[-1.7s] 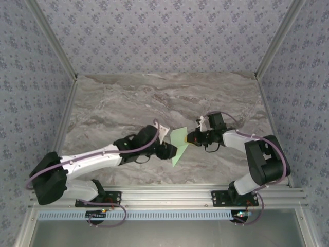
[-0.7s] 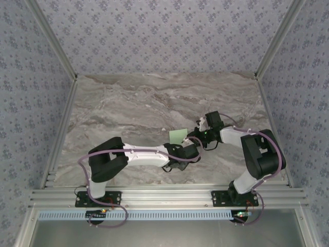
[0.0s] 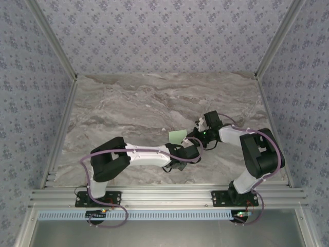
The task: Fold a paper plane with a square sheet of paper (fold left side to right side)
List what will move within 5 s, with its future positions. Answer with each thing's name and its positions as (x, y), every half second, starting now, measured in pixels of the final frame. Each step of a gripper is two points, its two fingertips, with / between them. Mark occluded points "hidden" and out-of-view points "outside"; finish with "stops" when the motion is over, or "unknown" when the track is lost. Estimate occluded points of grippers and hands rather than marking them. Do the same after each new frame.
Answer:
robot's left gripper: (175, 155)/(179, 158) (177, 156)/(178, 157) (176, 153)/(177, 153) (180, 150)/(180, 150) (179, 150)/(179, 150) (180, 149)/(180, 149) (180, 149)/(180, 149) (177, 148)/(179, 147) (171, 138)/(174, 135) (175, 137)/(178, 135) (176, 136)/(176, 136)
robot's right gripper: (184, 143)/(184, 143) (185, 140)/(187, 142) (192, 134)/(202, 138) (187, 142)/(196, 144) (182, 141)/(189, 144) (180, 139)/(186, 141) (179, 137)/(184, 139) stops

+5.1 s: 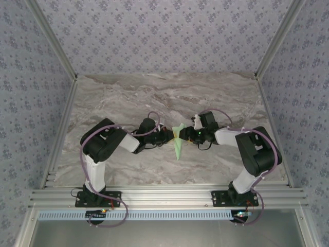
robot's right gripper: (179, 136)/(185, 139) (177, 127)/(187, 132) (175, 127)/(185, 132) (174, 127)/(184, 133) (174, 128)/(184, 133) (174, 128)/(184, 133) (173, 128)/(184, 133) (180, 128)/(184, 129) (179, 131)/(181, 132) (180, 131)/(182, 132) (181, 132)/(183, 133)

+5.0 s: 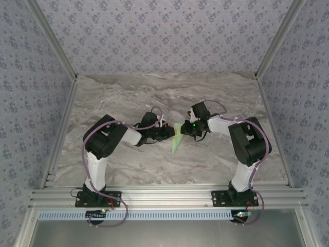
robot's left gripper: (176, 133)/(176, 133) (169, 137)/(173, 135) (182, 144)/(184, 144) (183, 143)/(185, 142) (179, 144)/(181, 144) (177, 144)/(180, 144) (176, 144)/(178, 144) (174, 143)/(174, 143) stops
robot's right gripper: (181, 132)/(183, 133) (181, 133)/(183, 133) (181, 133)/(183, 133) (181, 133)/(183, 133) (181, 133)/(183, 133) (181, 133)/(183, 133) (181, 133)/(183, 133) (184, 131)/(185, 131) (174, 134)/(175, 134) (175, 135)/(176, 136) (177, 134)/(178, 134)

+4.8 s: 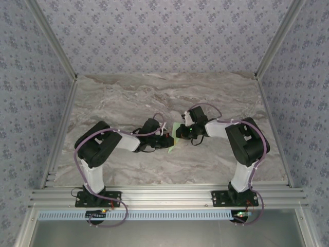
light green folded paper: (176, 134) (178, 132) (179, 129) stops
robot's right gripper: (176, 135)/(177, 136) (180, 130)/(181, 130) (180, 130)/(180, 131) (180, 131)/(180, 131) (180, 131)/(180, 131) (179, 131)/(180, 131) (179, 131)/(180, 131) (182, 130)/(182, 130) (179, 133)/(180, 133) (181, 131)/(181, 131) (182, 128)/(183, 128)

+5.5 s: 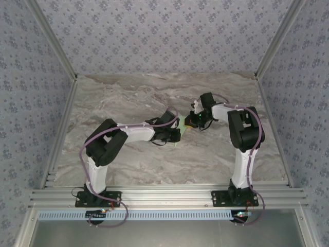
light green folded paper: (182, 127) (182, 127) (182, 127) (182, 127) (182, 127) (182, 127) (180, 129) (180, 130) (180, 132) (181, 135) (187, 142)
robot's left gripper: (177, 139)/(178, 139) (177, 139)/(178, 139) (177, 139)/(178, 139) (177, 139)/(178, 139) (177, 139)/(178, 139) (177, 139)/(178, 139) (172, 135)/(179, 136) (149, 140)/(158, 139) (147, 139)/(156, 138) (145, 138)/(155, 138) (144, 139)/(154, 138)
robot's right gripper: (184, 125)/(185, 125) (192, 117)/(192, 117) (192, 116)/(194, 117) (191, 113)/(193, 114) (184, 122)/(185, 123) (189, 117)/(191, 117) (196, 110)/(202, 112) (175, 128)/(187, 129) (182, 131)/(183, 131) (181, 134)/(181, 134) (194, 144)/(200, 144)

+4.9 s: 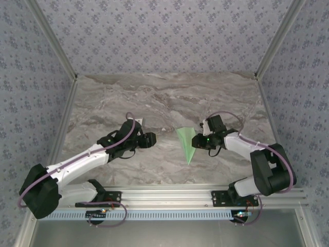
light green folded paper: (187, 142) (187, 142) (187, 142) (187, 142) (185, 142) (185, 143) (186, 141) (187, 114) (185, 103) (183, 103) (182, 104)
robot's left gripper: (144, 138)/(154, 138) (143, 139)/(154, 139) (144, 140)/(154, 139) (144, 140)/(154, 140) (144, 141)/(154, 141) (144, 141)/(154, 141) (144, 141)/(154, 141) (139, 139)/(153, 138) (133, 142)/(149, 142) stops
robot's right gripper: (192, 144)/(197, 145) (190, 144)/(199, 144) (186, 151)/(193, 151) (185, 149)/(191, 149) (183, 150)/(189, 150) (183, 150)/(188, 149) (187, 149)/(187, 149) (187, 118)/(188, 118) (183, 103)/(183, 103) (183, 110)/(184, 110) (181, 110)/(184, 110)

